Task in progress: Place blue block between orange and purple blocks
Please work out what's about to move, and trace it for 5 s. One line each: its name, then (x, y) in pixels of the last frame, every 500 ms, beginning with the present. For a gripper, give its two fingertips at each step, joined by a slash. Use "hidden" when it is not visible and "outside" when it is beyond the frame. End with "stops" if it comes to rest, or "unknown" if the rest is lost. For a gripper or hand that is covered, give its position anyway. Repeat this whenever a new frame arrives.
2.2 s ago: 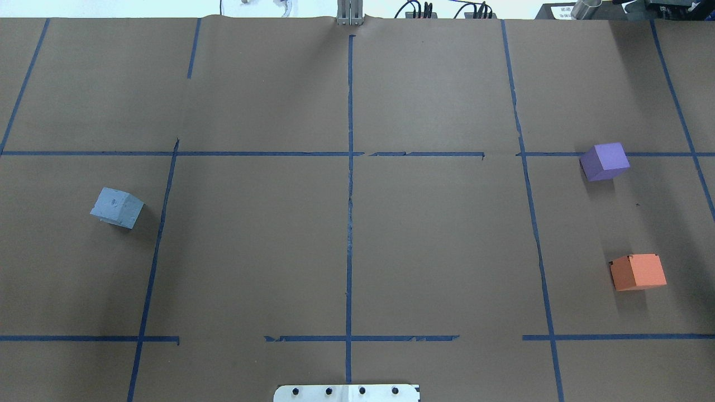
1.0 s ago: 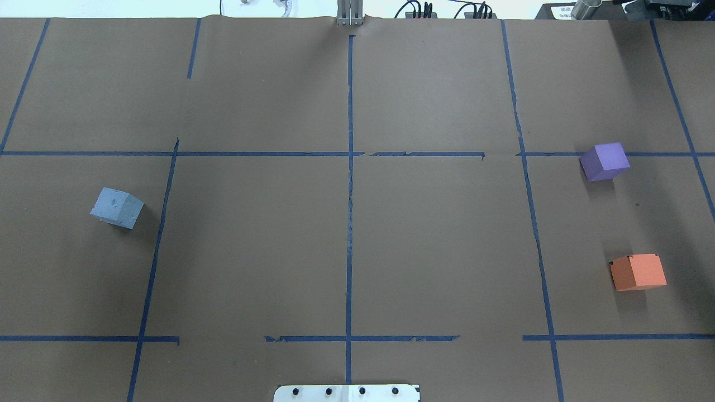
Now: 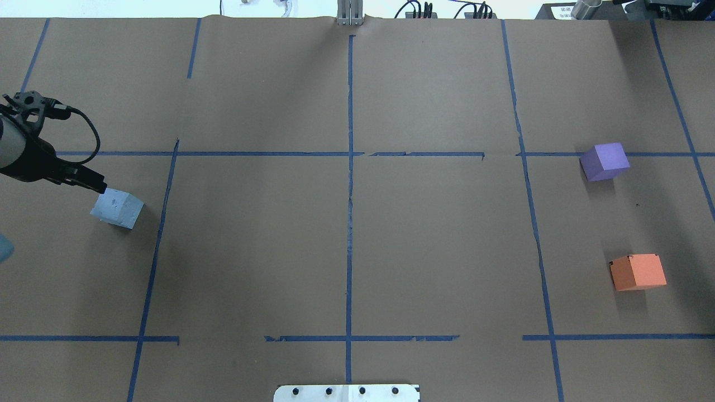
light blue block: (117, 208) (117, 208) (117, 208) (126, 208) (157, 194) (221, 188) (310, 207) (350, 220) stops
robot's left gripper: (63, 180)/(103, 189) (94, 198)/(134, 206) (97, 206)/(136, 214) (112, 210)/(148, 218) (135, 202)/(157, 206) (212, 188)/(235, 188) (312, 212)/(335, 211) (340, 226)/(363, 225) (314, 201)/(357, 198) (187, 142)/(233, 146) outside/(47, 106)
robot's right gripper: outside outside outside outside outside outside outside outside outside outside (637, 121)/(680, 115)

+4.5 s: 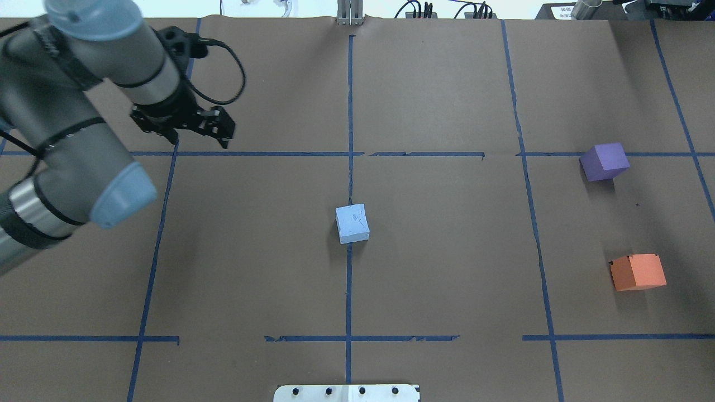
light blue block: (352, 223) (352, 223) (352, 223) (352, 223) (352, 223) (352, 223) (353, 221) (366, 207) (469, 192) (577, 185) (630, 207)
robot's left gripper: (176, 139)/(223, 143) outside/(37, 105) outside outside outside stops
robot's right gripper: outside (630, 121)/(674, 115) (505, 146)/(551, 142) (391, 191)/(437, 186) (337, 198)/(381, 191) (328, 213)/(369, 205) (333, 224)/(370, 217) (350, 206)/(373, 202) (440, 165)/(464, 165) (559, 181)/(582, 178) (615, 206)/(637, 204)

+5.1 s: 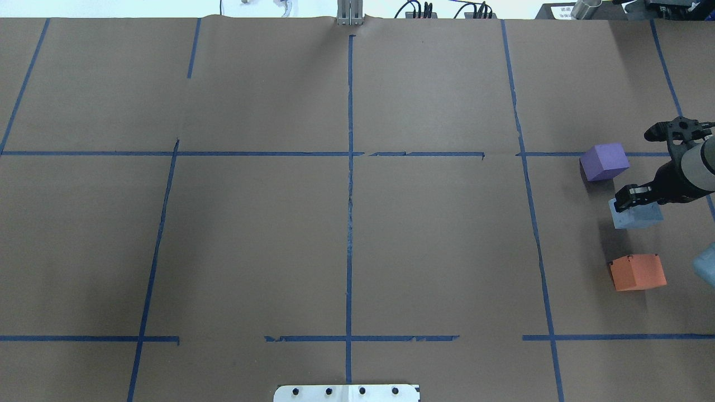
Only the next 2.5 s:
light blue block: (636, 210) (627, 211) (621, 212) stops
robot's right gripper: (616, 207)/(639, 205) (605, 203)/(644, 199) (646, 176)/(687, 171) outside outside outside

